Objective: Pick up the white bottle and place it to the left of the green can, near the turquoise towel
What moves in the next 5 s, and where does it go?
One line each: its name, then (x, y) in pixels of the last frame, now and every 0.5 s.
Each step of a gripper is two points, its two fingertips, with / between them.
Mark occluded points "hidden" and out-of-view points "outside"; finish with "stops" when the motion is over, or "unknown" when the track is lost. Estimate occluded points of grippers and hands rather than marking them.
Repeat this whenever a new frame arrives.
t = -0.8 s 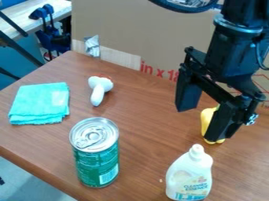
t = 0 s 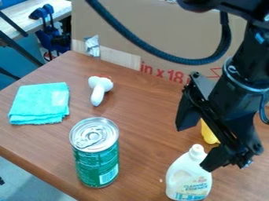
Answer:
white cleanser bottle: (190, 175) (190, 175) (190, 175) (190, 175) (190, 175) (190, 173) (190, 167) (152, 140) (88, 101) (33, 96) (19, 109)
black robot gripper: (182, 129)/(206, 169) (168, 130)/(194, 165) (167, 133)/(195, 164) (170, 138)/(200, 166) (172, 145)/(202, 171) (179, 150)/(201, 169) (186, 147)/(200, 158) (143, 117)/(157, 127) (74, 77)/(87, 84) (13, 77)/(26, 80) (0, 90)/(12, 93)

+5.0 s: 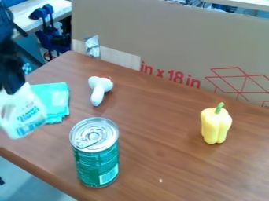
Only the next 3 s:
white cleanser bottle: (19, 109) (36, 116) (46, 114) (54, 120) (56, 122) stops
black robot gripper: (0, 90)/(12, 93) (19, 98)/(31, 100) (31, 98)/(43, 100) (42, 103)/(53, 105) (58, 92)/(75, 96) (75, 76)/(99, 83) (85, 66)/(114, 75)

